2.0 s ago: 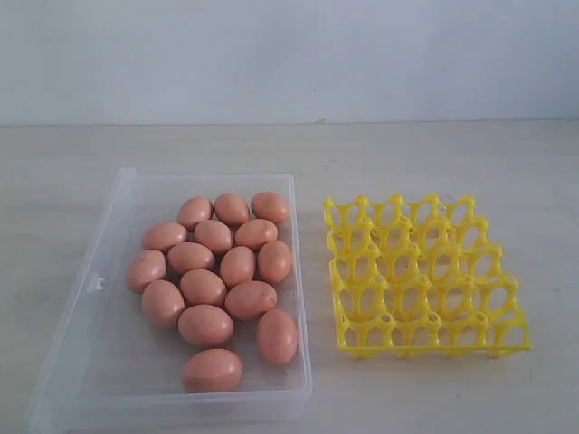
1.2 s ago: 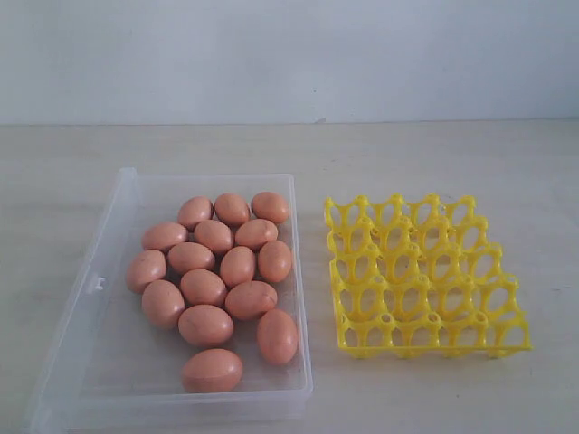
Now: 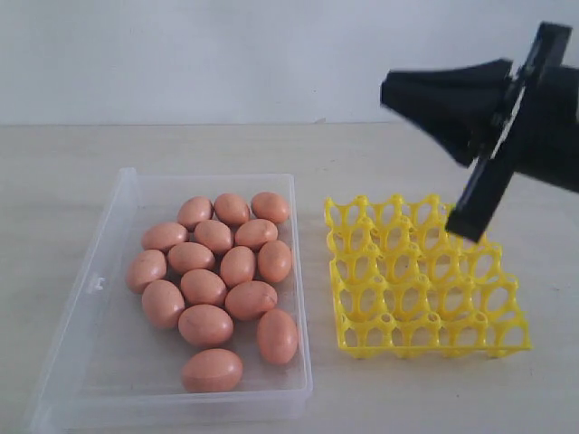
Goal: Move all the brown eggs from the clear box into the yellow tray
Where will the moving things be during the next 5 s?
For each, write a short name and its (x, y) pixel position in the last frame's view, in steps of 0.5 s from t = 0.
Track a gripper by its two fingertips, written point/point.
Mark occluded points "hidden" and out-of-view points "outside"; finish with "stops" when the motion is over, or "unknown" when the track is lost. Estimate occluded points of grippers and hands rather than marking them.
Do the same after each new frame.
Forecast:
brown egg: (203, 288) (203, 288) (203, 288) (203, 288) (203, 288) (203, 288) (203, 288) (202, 289) (192, 290) (169, 292) (179, 295)
brown egg: (163, 304) (163, 304) (163, 304) (163, 304) (163, 304) (163, 304) (163, 304) (162, 304) (154, 311) (134, 325) (107, 361)
brown egg: (205, 325) (205, 325) (205, 325) (205, 325) (205, 325) (205, 325) (205, 325) (205, 326) (202, 326) (199, 321) (218, 309)
robot's right gripper: (387, 79)/(387, 79) (317, 114)/(319, 112) (241, 191)/(241, 190) (496, 141)/(496, 141) (250, 246)/(259, 216) (247, 313)/(246, 276) (243, 316)/(243, 263) (245, 338)/(251, 286) (239, 324)/(246, 290) (191, 277)/(209, 248) (216, 227)/(245, 208)

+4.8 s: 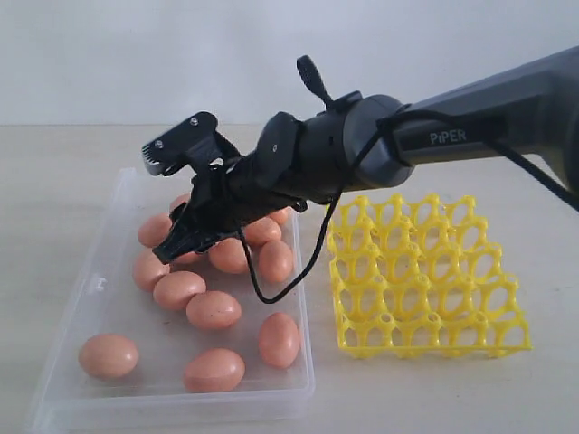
yellow egg tray: (422, 275) (422, 275) (422, 275) (422, 275) (422, 275) (423, 276) (428, 278) (432, 277) (437, 276) stops
brown egg: hidden (201, 196) (262, 185) (325, 181) (339, 194) (343, 202) (346, 205) (349, 205) (352, 203) (356, 201) hidden
brown egg: (179, 290) (178, 303) (194, 302) (212, 297) stops
brown egg: (261, 232) hidden hidden (273, 232) stops
brown egg: (230, 255) (228, 265) stops
brown egg: (109, 356) (105, 369) (105, 367) (106, 364) (104, 370) (105, 370) (109, 363) (114, 353) (121, 338) (134, 314) (142, 299)
brown egg: (214, 310) (224, 306) (240, 302) (257, 297) (263, 293) stops
robot's right gripper: (180, 235)/(207, 214) (181, 204)/(216, 187) (218, 165)/(254, 161) (328, 175)/(354, 172) (325, 204)/(345, 188) (324, 207)/(344, 193) (329, 209)/(349, 194) (332, 212)/(352, 197) (332, 213)/(357, 195) (332, 211)/(362, 190) (332, 191)/(365, 170)

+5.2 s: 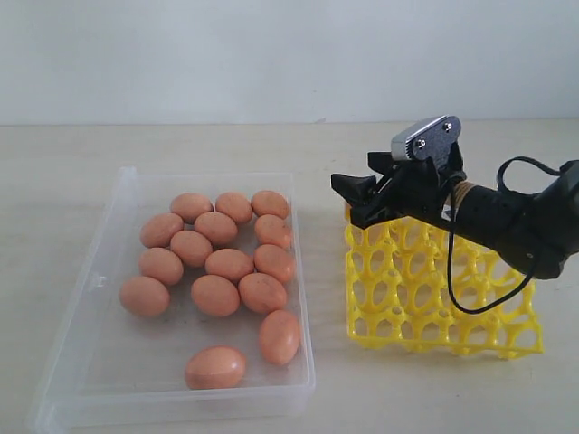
clear plastic box: (185, 297) (185, 297) (185, 297) (185, 297) (185, 297) (185, 297) (185, 297) (184, 297) (177, 294) (168, 289) (168, 289)
brown egg: (215, 296) (215, 296) (215, 296) (215, 296) (215, 296) (215, 296) (217, 297) hidden hidden hidden (316, 165)
brown egg: (162, 231) (162, 231) (162, 231) (162, 231) (162, 231) (162, 231) (159, 231) (150, 215) (145, 206) hidden (144, 202)
brown egg: (273, 232) (273, 232) hidden (273, 232) hidden (273, 232) (273, 232) (272, 232) (267, 231) (261, 230) hidden
brown egg: (191, 248) (191, 248) (191, 248) hidden (191, 248) hidden (188, 248) (184, 238) (182, 232) hidden (176, 225)
brown egg: (229, 265) (229, 265) (229, 265) (229, 265) hidden (229, 265) (232, 263) (233, 259) (233, 256) hidden (225, 250)
brown egg: (274, 263) (274, 263) hidden (274, 263) (274, 263) (274, 263) (274, 263) (273, 263) (272, 263) hidden (261, 260)
brown egg: (160, 267) (160, 267) (160, 267) (160, 267) (160, 267) (160, 267) (160, 267) (145, 248) (136, 237) hidden (142, 229)
brown egg: (144, 297) (144, 297) (144, 297) (144, 297) (144, 297) (144, 297) (144, 297) (127, 306) (115, 303) (117, 291) (122, 295)
brown egg: (262, 293) (262, 293) (262, 293) (262, 293) (262, 293) (262, 293) (264, 294) (261, 294) (259, 294) hidden (247, 291)
brown egg: (280, 337) (280, 337) (280, 337) (280, 337) (280, 337) (280, 337) (280, 337) (277, 337) (268, 338) (257, 335) (259, 330)
brown egg: (215, 368) (215, 368) (215, 368) (215, 368) (215, 368) (215, 368) (215, 368) (214, 369) (209, 361) (203, 344) (200, 339)
robot's right gripper: (333, 179)/(367, 159) (309, 167)/(309, 166) (142, 231)/(142, 230) (197, 280)/(197, 280) (227, 342)/(258, 289) (188, 316)/(213, 275) (201, 320)/(224, 282) (180, 298)/(198, 269) (125, 247)/(155, 227) (160, 174)/(201, 165) (342, 172)/(379, 166)

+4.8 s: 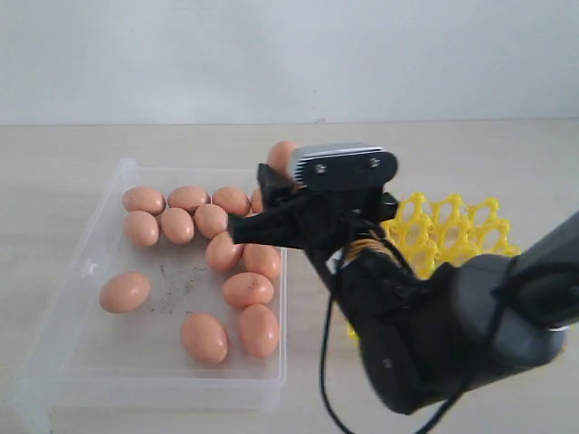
yellow egg tray: (438, 273) (438, 273) (438, 273) (438, 273) (454, 273) (467, 271) (470, 269) (477, 267) (481, 266) stops
brown egg: hidden hidden (362, 203) (362, 203) (368, 208) (374, 210) (377, 208) (381, 207) stops
brown egg: (284, 160) (364, 174) (428, 187) (408, 187) (401, 191) (406, 196) (409, 197) (414, 200) (418, 202) stops
brown egg: (125, 292) (119, 301) (118, 306) (129, 303) (121, 318) (115, 336) (119, 350) (125, 363) (151, 360) (174, 354) (174, 354)
brown egg: (204, 338) (194, 341) (188, 344) (200, 344) (200, 341) (197, 341) (199, 342) (198, 344) (206, 345) (216, 344) (216, 342)
robot's right gripper: (269, 173)/(307, 168) (403, 172)/(430, 163) (409, 199)/(426, 190) (392, 201)/(409, 192) (383, 207)/(401, 196) (391, 209)/(410, 199) (393, 210)/(414, 200) (399, 206)/(427, 193) (402, 185)/(434, 172) (409, 181)/(410, 181) (324, 154)/(324, 153)

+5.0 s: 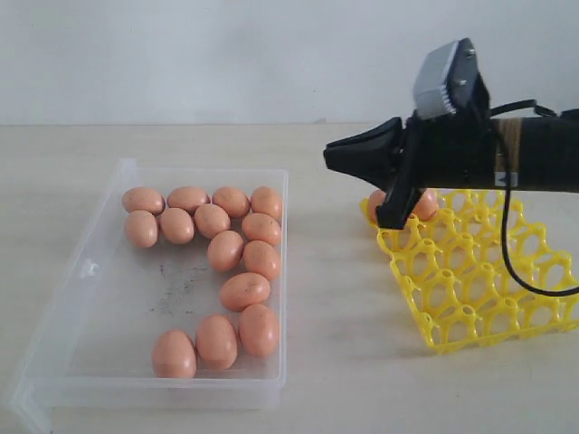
brown egg: (188, 200) (188, 200) (188, 200) (188, 200) (188, 200) (188, 200) (188, 200) (188, 200) (188, 200) (166, 198) (140, 200)
brown egg: (144, 202) (144, 202) (144, 202) (144, 202) (144, 202) (144, 202) (144, 202) (144, 202) (144, 202) (135, 210) (125, 217)
brown egg: (176, 225) (176, 225) (176, 225) hidden (176, 225) (176, 225) (176, 225) (176, 225) (176, 226) (168, 235) (163, 252)
brown egg: (142, 229) (142, 229) (142, 229) (142, 229) (142, 229) (142, 229) (142, 229) (142, 229) (142, 229) (130, 239) (116, 249)
robot's right gripper: (324, 154)/(324, 153) (239, 139)/(239, 139) (77, 88)/(77, 88) (202, 194)/(202, 194) (248, 221)/(250, 218) (214, 229)/(229, 214) (193, 243)/(238, 233) (202, 236)/(238, 237) (203, 250)/(244, 248) (199, 237)/(229, 227) (148, 183)/(180, 167)

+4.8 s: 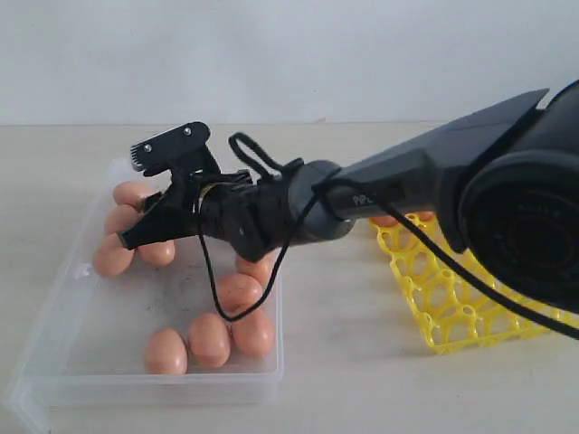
brown egg: hidden hidden (328, 160) (504, 172) (481, 185) (472, 189) (465, 193) (463, 197) (463, 199) hidden hidden
brown egg: (134, 194) (150, 209) (164, 224) (173, 241) (173, 232) (180, 234) (187, 234) (199, 228) (209, 223) stops
brown egg: (122, 222) (129, 209) (135, 200) stops
brown egg: (157, 248) (172, 259) (184, 269) stops
brown egg: (113, 255) (120, 239) (125, 226) stops
robot's right gripper: (147, 206)/(177, 191) (178, 192)/(212, 176) (331, 144)/(366, 133) (486, 161)/(514, 154) (464, 177)/(489, 169) (448, 179)/(474, 169) (445, 189)/(470, 179) (444, 192)/(469, 182) (440, 196)/(478, 183) (439, 163)/(478, 151) (323, 165)/(342, 143)

